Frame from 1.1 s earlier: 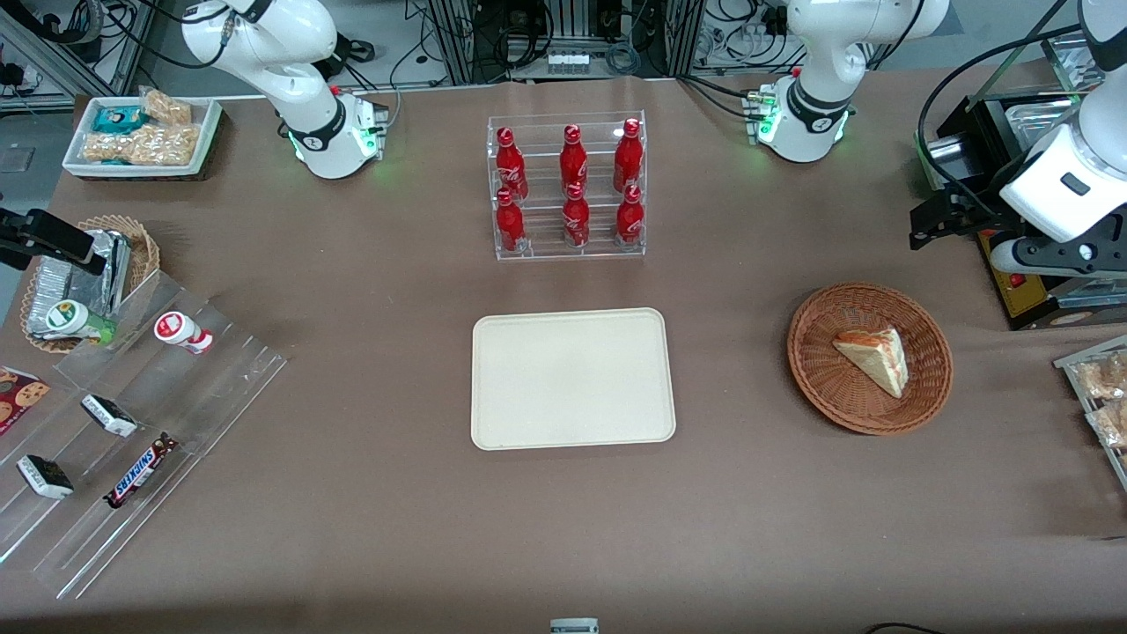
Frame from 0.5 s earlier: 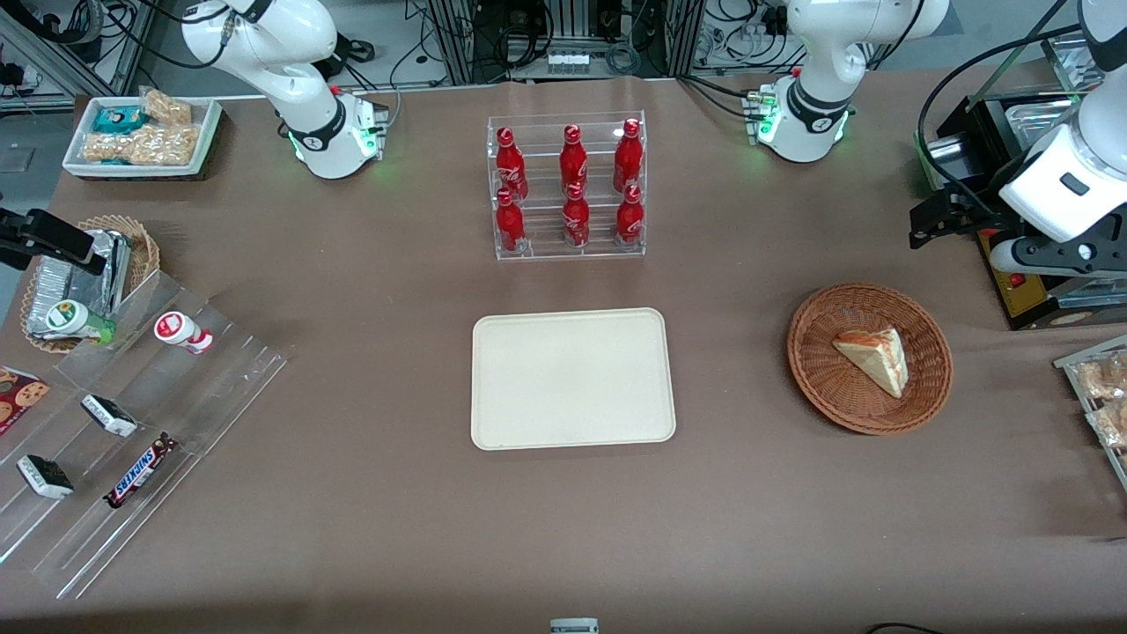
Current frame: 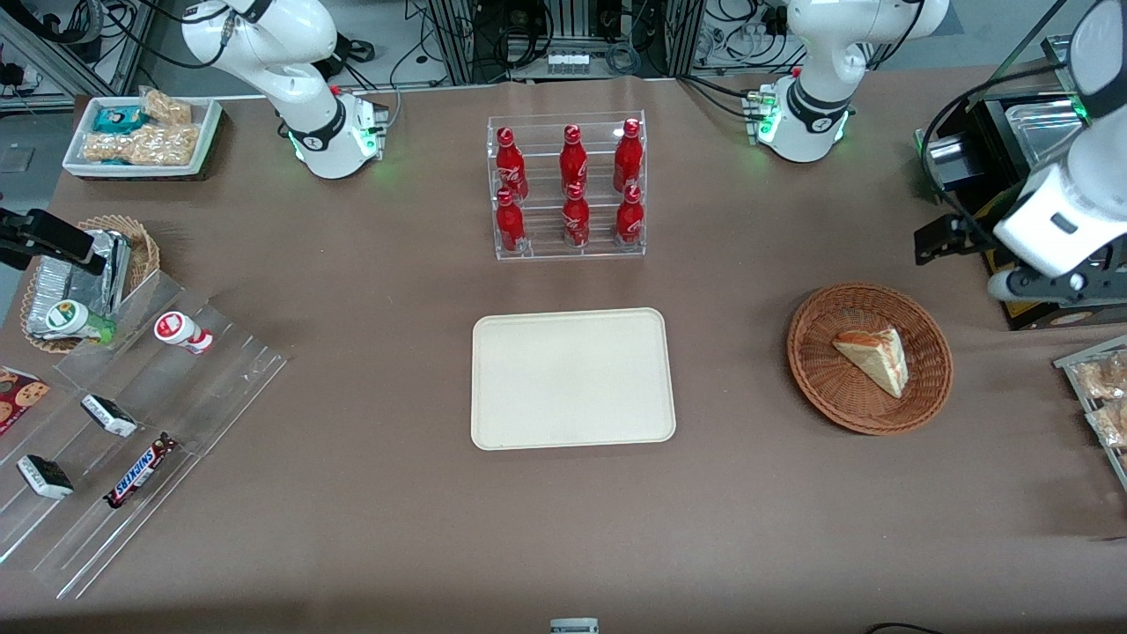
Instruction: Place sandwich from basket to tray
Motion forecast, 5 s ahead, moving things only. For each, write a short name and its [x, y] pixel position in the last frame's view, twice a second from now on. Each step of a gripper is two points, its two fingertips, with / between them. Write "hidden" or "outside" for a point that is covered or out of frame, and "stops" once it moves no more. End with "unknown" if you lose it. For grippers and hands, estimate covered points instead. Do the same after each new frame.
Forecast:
triangular sandwich: [875, 359] [875, 359] [875, 359] [874, 359] [827, 358] [781, 358] [683, 367] [588, 377] [572, 380] stops
gripper: [919, 260]/[991, 260] [892, 313]/[951, 310] [883, 353]/[926, 328] [871, 358]/[898, 326] [886, 360]/[895, 347] [814, 357]/[822, 349] [666, 346]/[674, 344] [580, 360]/[587, 359] [566, 362]/[576, 361] [550, 358]/[597, 356] [635, 351]/[694, 343]

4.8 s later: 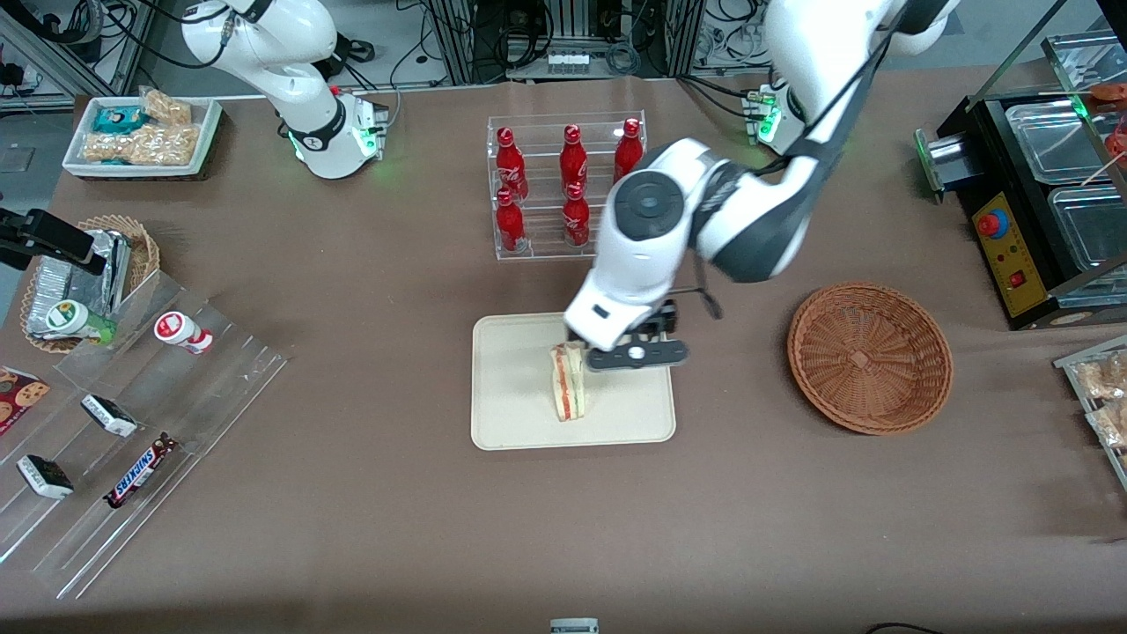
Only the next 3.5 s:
gripper: [590, 345]/[647, 339] [716, 354]/[775, 344] [832, 318]/[894, 312] [931, 287]/[999, 287] [914, 269]/[987, 273] stops

